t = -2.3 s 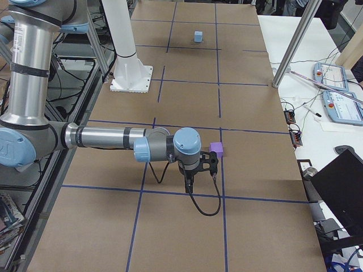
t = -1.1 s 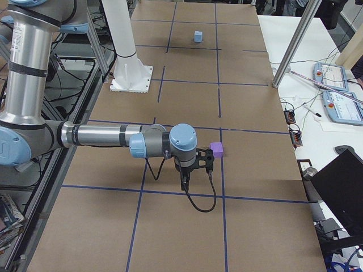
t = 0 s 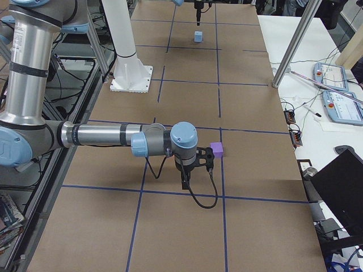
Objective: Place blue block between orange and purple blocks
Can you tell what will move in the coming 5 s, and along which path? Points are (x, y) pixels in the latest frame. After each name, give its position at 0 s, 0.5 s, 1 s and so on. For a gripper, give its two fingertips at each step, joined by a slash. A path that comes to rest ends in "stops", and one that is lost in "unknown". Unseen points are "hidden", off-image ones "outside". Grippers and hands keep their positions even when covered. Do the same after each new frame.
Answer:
light blue block: (198, 36) (198, 36) (199, 37) (201, 38) (199, 56) (198, 75) (199, 79) stops
robot's left gripper: (198, 22)/(198, 27) (198, 32)/(198, 38) (198, 36)/(197, 42) (200, 39)/(199, 43) (196, 60)/(196, 64) (197, 76)/(197, 80) (199, 79)/(199, 85) (200, 69)/(200, 76) (201, 47)/(200, 52) (201, 38)/(199, 44) (201, 38)/(199, 44)
robot's right gripper: (186, 167)/(186, 186) (186, 167)/(186, 186) (186, 166)/(186, 185) (186, 166)/(186, 184) (187, 164)/(187, 183) (187, 163)/(188, 182) (187, 162)/(188, 180) (195, 135)/(196, 152) (199, 89)/(198, 102) (198, 71)/(197, 81) (201, 72)/(201, 81)

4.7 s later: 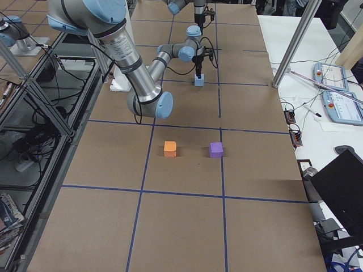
light blue block: (199, 80) (199, 80) (200, 80) (200, 84) (197, 110) (194, 136) (197, 147) (196, 149) (196, 150) (196, 150) hidden
robot's left gripper: (201, 38)/(199, 44) (201, 38)/(199, 43) (200, 37)/(198, 42) (199, 36)/(198, 42) (198, 35)/(197, 40) (198, 34)/(197, 40) (198, 34)/(197, 40) (198, 34)/(197, 39) (198, 33)/(197, 38) (201, 19)/(198, 25) outside/(199, 5)
robot's right gripper: (200, 70)/(200, 79) (200, 75)/(200, 83) (200, 78)/(200, 85) (202, 81)/(202, 87) (202, 112)/(202, 120) (196, 135)/(196, 143) (199, 144)/(198, 152) (199, 145)/(198, 155) (196, 140)/(195, 154) (197, 148)/(198, 165) (193, 164)/(197, 182)

